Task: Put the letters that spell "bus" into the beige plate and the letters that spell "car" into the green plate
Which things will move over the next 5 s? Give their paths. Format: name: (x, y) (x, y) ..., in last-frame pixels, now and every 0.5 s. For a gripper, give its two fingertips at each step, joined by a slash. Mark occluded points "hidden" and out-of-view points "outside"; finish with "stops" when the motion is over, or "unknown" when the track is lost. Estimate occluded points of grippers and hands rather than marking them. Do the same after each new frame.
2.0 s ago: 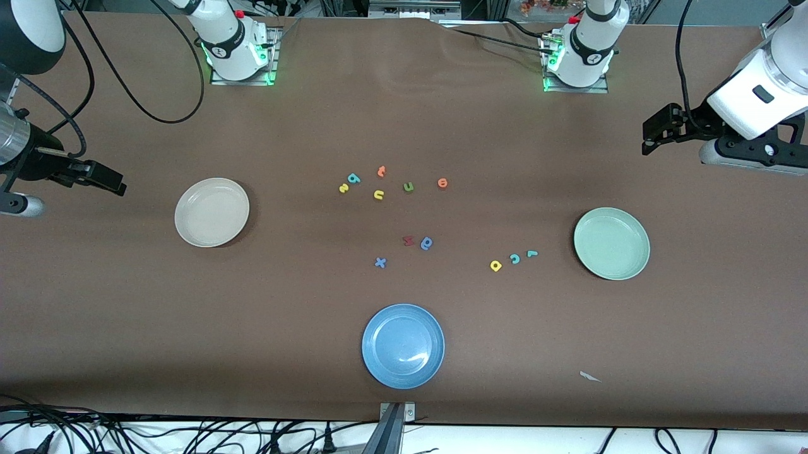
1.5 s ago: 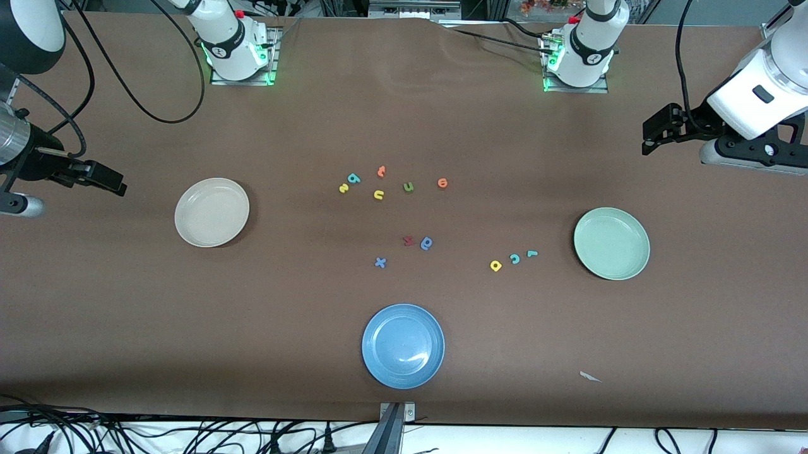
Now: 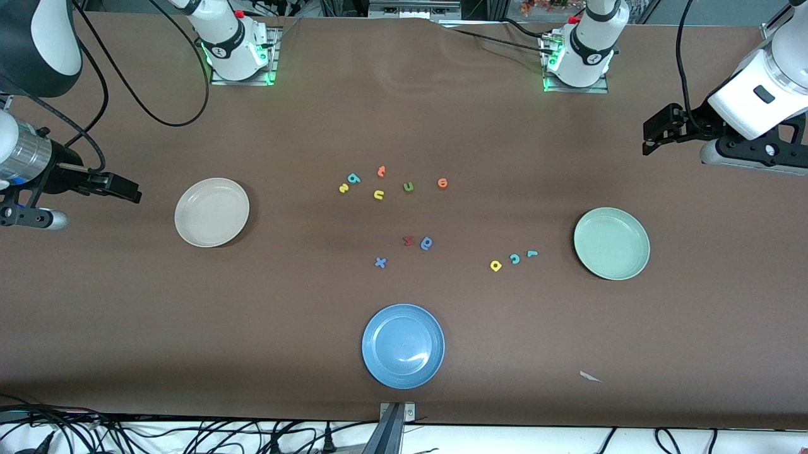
robot's left gripper: (646, 150)/(699, 157) (652, 152)/(705, 158) (657, 154)/(709, 159) (652, 146)/(702, 151) (656, 151)/(705, 154) (657, 155)/(705, 157) (637, 168)/(683, 171) (575, 193)/(612, 192) (514, 214)/(549, 213) (504, 250)/(536, 247) (498, 272)/(529, 268)
robot's right gripper: (94, 192)/(138, 199) (94, 191)/(139, 198) (95, 190)/(139, 197) (96, 189)/(140, 196) (97, 187)/(141, 194) (97, 187)/(141, 194) (97, 187)/(141, 194) (97, 187)/(141, 194) (95, 187)/(139, 195) (144, 184)/(188, 188) (238, 173)/(278, 182)

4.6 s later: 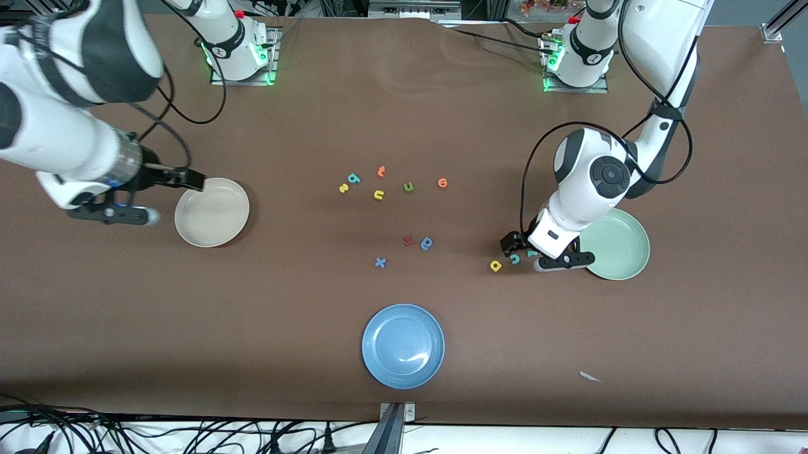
teal letter b: (353, 179) (353, 179) (353, 179) (353, 179) hidden hidden hidden hidden hidden hidden (366, 168)
yellow letter a: (495, 265) hidden hidden hidden hidden hidden hidden hidden hidden (491, 283) (491, 290)
robot's left gripper: (505, 253)/(537, 249) (495, 273)/(526, 270) (479, 273)/(510, 270) (476, 266)/(506, 264) (476, 261)/(507, 258) (476, 261)/(506, 258) (480, 261)/(504, 259) (483, 261)/(501, 260) stops
robot's right gripper: (157, 182)/(201, 187) (249, 171)/(287, 181) (307, 165)/(337, 181) (335, 166)/(361, 180) (344, 168)/(367, 180) (341, 173)/(363, 183) (343, 176)/(363, 185) (345, 178)/(361, 185) stops

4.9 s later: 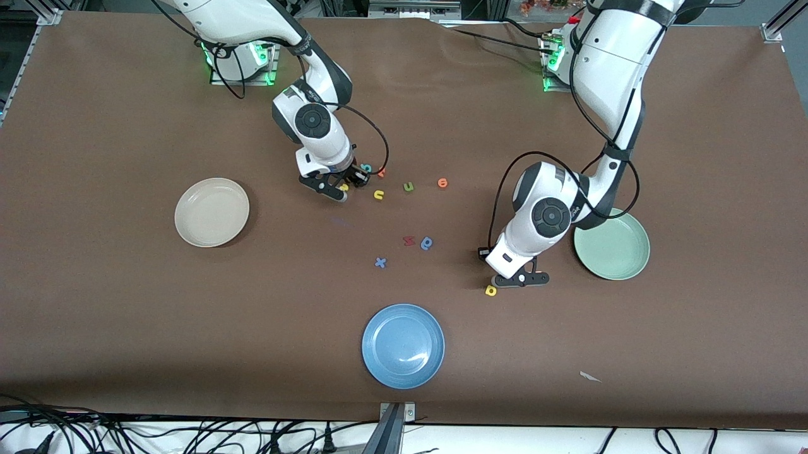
yellow letter a: (491, 290) (491, 290) (491, 290) (491, 290) (491, 290) (491, 290) (491, 290) (492, 291) (503, 291) (517, 290) (552, 278)
robot's left gripper: (488, 260)/(497, 259) (492, 267)/(521, 264) (492, 280)/(523, 277) (470, 284)/(500, 282) (474, 286)/(502, 284) (479, 287)/(502, 286) (484, 288)/(502, 288) (487, 289)/(500, 289) (490, 290)/(500, 290) (504, 288)/(514, 288) (552, 275)/(562, 276)
robot's right gripper: (349, 180)/(358, 185) (349, 181)/(357, 184) (346, 180)/(354, 183) (320, 184)/(329, 188) (346, 168)/(365, 179) (352, 163)/(374, 175) (353, 163)/(375, 175) (358, 166)/(373, 174) (361, 168)/(371, 173) (350, 166)/(361, 172) (302, 184)/(315, 189)

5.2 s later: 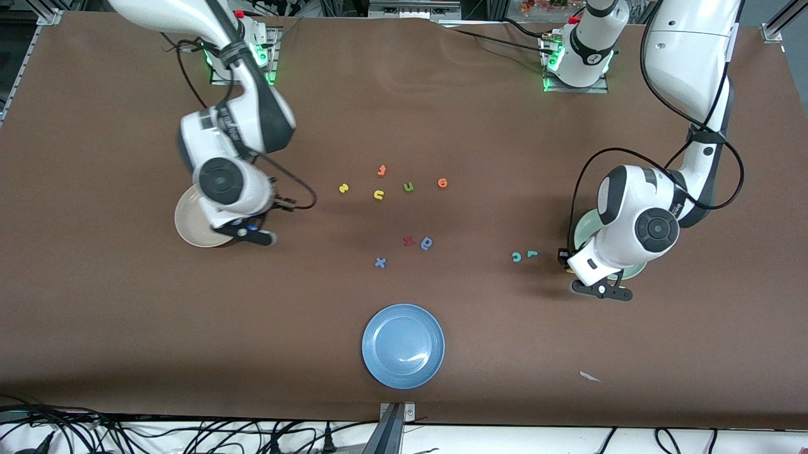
yellow letter a: (572, 270) hidden hidden hidden (606, 250) stops
robot's left gripper: (564, 264)/(575, 266) (588, 244)/(598, 246) (600, 238)/(620, 243) (564, 241)/(597, 248) (514, 240)/(546, 246) (517, 245)/(548, 251) (524, 250)/(554, 255) (520, 248)/(551, 254) (520, 250)/(549, 256) (524, 253)/(543, 257) (526, 254)/(541, 257)
robot's right gripper: (267, 199)/(281, 203) (199, 223)/(213, 223) (188, 226)/(208, 226) (220, 220)/(255, 224) (307, 194)/(337, 207) (330, 182)/(356, 197) (335, 184)/(353, 194) (339, 186)/(349, 192) (341, 187)/(347, 191) (314, 190)/(322, 194) (239, 217)/(247, 219)

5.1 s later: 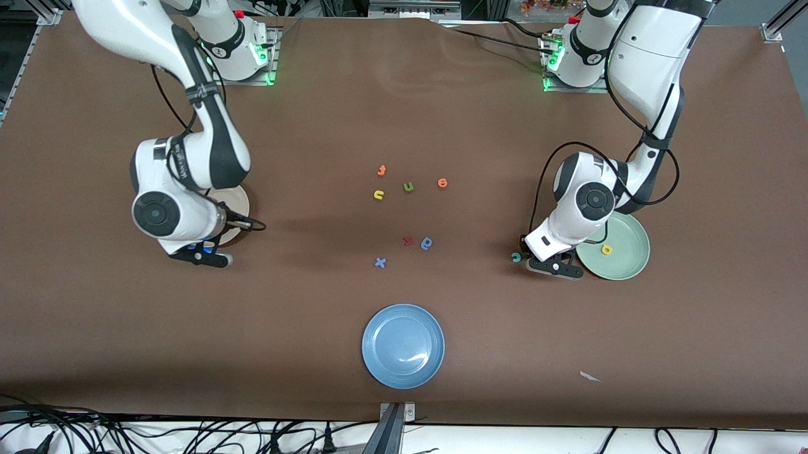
robot's left gripper: (527, 254)/(540, 257) (529, 255)/(539, 257) (529, 255)/(539, 257) (541, 258)/(552, 260) (585, 261)/(596, 264) (601, 248)/(612, 251) (589, 243)/(619, 253) (535, 239)/(568, 244) (508, 252)/(540, 254) (493, 258)/(524, 259) (492, 258)/(523, 259)
robot's right gripper: (232, 221)/(240, 222) (215, 227)/(234, 229) (241, 215)/(275, 222) (319, 183)/(350, 194) (368, 174)/(396, 187) (368, 175)/(396, 189) (368, 175)/(395, 188) (363, 178)/(391, 189) (364, 184)/(391, 194) (366, 189)/(387, 196) (372, 191)/(382, 195)

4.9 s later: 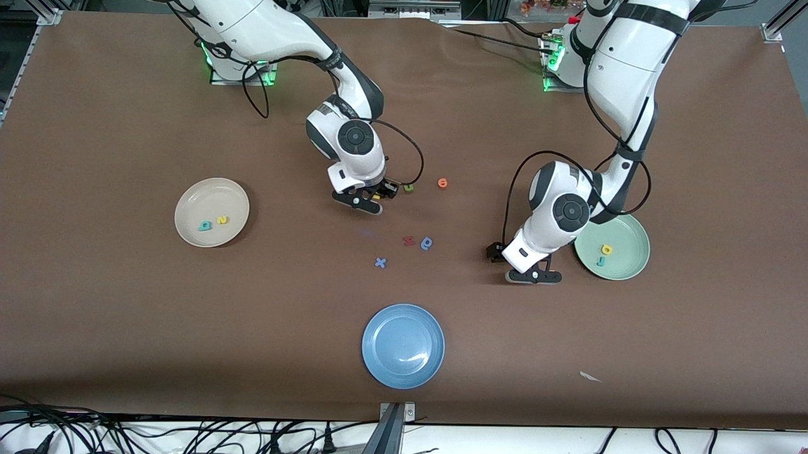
yellow letter u: (377, 195) hidden hidden (263, 223) hidden hidden hidden (207, 211) stops
robot's left gripper: (492, 258)/(522, 260) (495, 258)/(523, 259) (503, 259)/(517, 260) (505, 260)/(517, 260) (515, 260)/(526, 261) (543, 258)/(554, 259) (573, 258)/(584, 260) (601, 248)/(617, 253) (603, 228)/(639, 234) (642, 168)/(687, 175) (664, 138)/(716, 142)
robot's right gripper: (371, 191)/(383, 195) (373, 192)/(381, 194) (337, 198)/(345, 201) (269, 216)/(279, 217) (203, 219)/(213, 220) (195, 204)/(208, 204) (154, 218)/(193, 220) (87, 197)/(137, 198) (65, 185)/(116, 186) (60, 195)/(109, 195) (88, 188)/(136, 190)

